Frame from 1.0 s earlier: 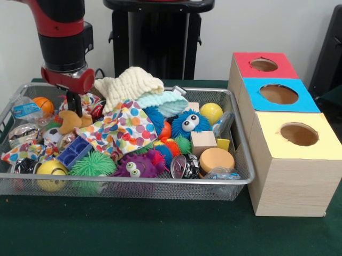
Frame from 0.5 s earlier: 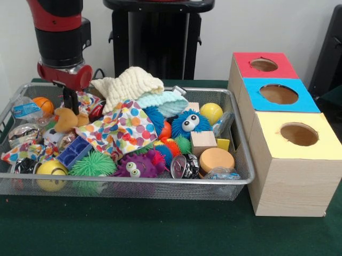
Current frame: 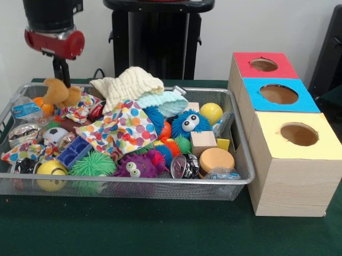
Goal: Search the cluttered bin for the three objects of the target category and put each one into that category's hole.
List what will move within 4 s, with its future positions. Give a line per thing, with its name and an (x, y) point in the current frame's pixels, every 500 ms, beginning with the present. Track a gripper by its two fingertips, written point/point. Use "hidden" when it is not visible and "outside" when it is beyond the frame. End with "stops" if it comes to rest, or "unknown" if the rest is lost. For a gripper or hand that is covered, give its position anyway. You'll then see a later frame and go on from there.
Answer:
tan plush toy: (61, 94) (70, 68) (96, 76) (135, 75) (150, 68) (184, 58) (227, 44) (232, 42) (220, 44)
gripper: (60, 79)/(60, 79) (69, 56)/(69, 56) (98, 69)/(98, 69) (136, 66)/(136, 66) (139, 62)/(139, 62) (196, 49)/(196, 49) (228, 37)/(228, 37) (226, 37)/(226, 37) (210, 38)/(210, 38)

